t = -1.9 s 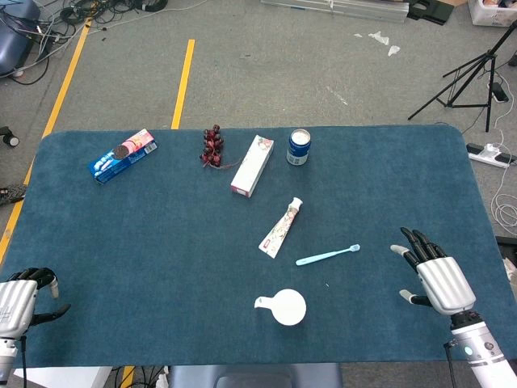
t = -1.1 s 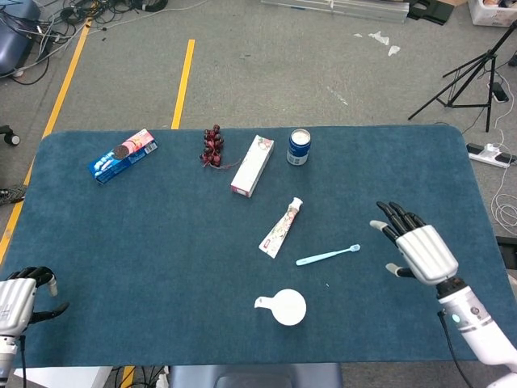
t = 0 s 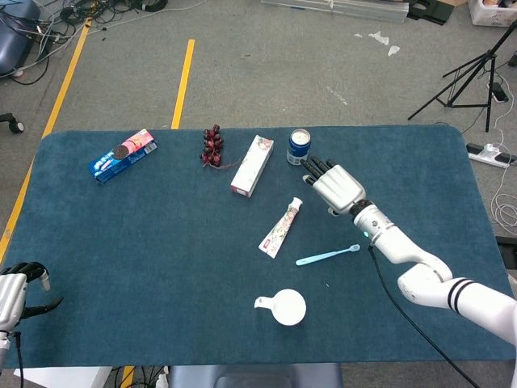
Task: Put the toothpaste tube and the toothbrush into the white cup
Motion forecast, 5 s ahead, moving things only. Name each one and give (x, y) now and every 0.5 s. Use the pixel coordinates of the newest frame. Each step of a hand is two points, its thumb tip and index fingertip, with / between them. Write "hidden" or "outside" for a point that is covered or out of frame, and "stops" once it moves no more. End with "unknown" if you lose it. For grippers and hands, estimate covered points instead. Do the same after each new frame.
white patterned toothpaste tube: (280, 229) (280, 229) (280, 229) (280, 229) (280, 229) (280, 228) (281, 228) (287, 231) (302, 233) (314, 257) (319, 288)
left robot hand: (62, 297)/(48, 290) (61, 294)/(44, 289) (57, 292)/(41, 286) (54, 292)/(37, 286) (51, 291)/(34, 285) (51, 291)/(33, 286) (53, 293)/(36, 287) (57, 296)/(40, 290) (62, 299)/(45, 292) (68, 301)/(52, 293) (69, 300)/(54, 293)
right robot hand: (329, 210)/(304, 179) (316, 213)/(291, 185) (307, 218)/(282, 193) (302, 219)/(279, 199) (297, 219)/(282, 205) (296, 218)/(287, 209) (297, 220)/(289, 210) (300, 228)/(291, 216) (307, 239)/(301, 225) (322, 267)/(315, 249) (327, 300)/(320, 280)

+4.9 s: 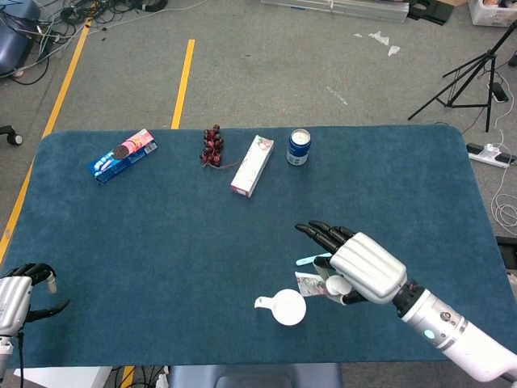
white patterned toothpaste tube: (321, 285) (315, 302) (307, 310) (301, 304) (302, 302) (302, 300) (296, 303) (292, 305) (288, 305) (280, 308) (276, 308)
left robot hand: (69, 300)/(54, 293) (68, 300)/(53, 293) (67, 300)/(51, 293) (67, 300)/(51, 293) (67, 300)/(50, 293) (66, 300)/(50, 293) (65, 300)/(49, 294) (64, 301)/(47, 294) (61, 300)/(43, 294) stops
right robot hand: (329, 297)/(322, 277) (321, 313)/(313, 293) (312, 319)/(304, 299) (305, 313)/(297, 294) (306, 309)/(299, 292) (307, 307)/(298, 290) (301, 308)/(291, 293) (296, 310)/(285, 295) (292, 310)/(282, 296) (287, 312)/(273, 297) (285, 311)/(270, 295)

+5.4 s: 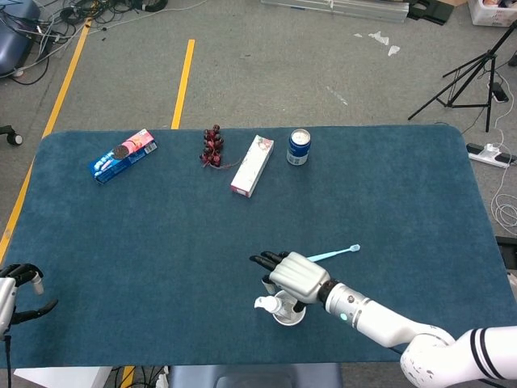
left robot hand: (57, 299)/(40, 294) (59, 299)/(41, 294) (57, 298)/(38, 294) (53, 297)/(31, 297) (51, 297)/(28, 299) stops
right robot hand: (287, 306)/(271, 292) (304, 280)/(280, 252) (317, 251)/(298, 224) (311, 250)/(295, 228) (310, 257)/(296, 238) (313, 264)/(301, 246) (313, 266)/(303, 251) (312, 266)/(304, 253) (312, 264)/(306, 255) (313, 263)/(310, 256) (319, 260)/(315, 253)

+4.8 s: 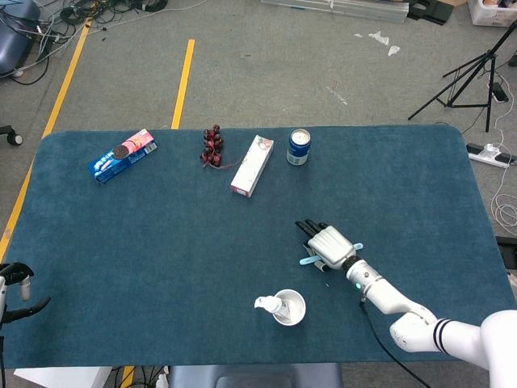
light blue toothbrush: (331, 254) (337, 249) (338, 245) (336, 244) (330, 243) (329, 243) (330, 246) (330, 264) (326, 291) (317, 302) (310, 305)
right robot hand: (315, 263)/(312, 255) (324, 256)/(321, 248) (328, 253)/(326, 244) (330, 250)/(328, 241) (330, 250)/(328, 240) (330, 249)/(327, 240) (331, 252)/(330, 242) (334, 272)/(331, 261) (332, 301)/(329, 289) (322, 311)/(317, 301) (314, 313)/(310, 303)

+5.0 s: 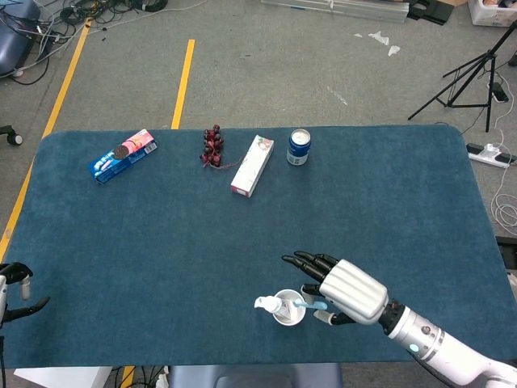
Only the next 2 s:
light blue toothbrush: (310, 305) (303, 304) (298, 302) (302, 304) (303, 308)
right robot hand: (314, 314)/(310, 303) (306, 310)/(302, 301) (302, 307)/(298, 298) (302, 309)/(286, 290) (318, 299)/(295, 269)

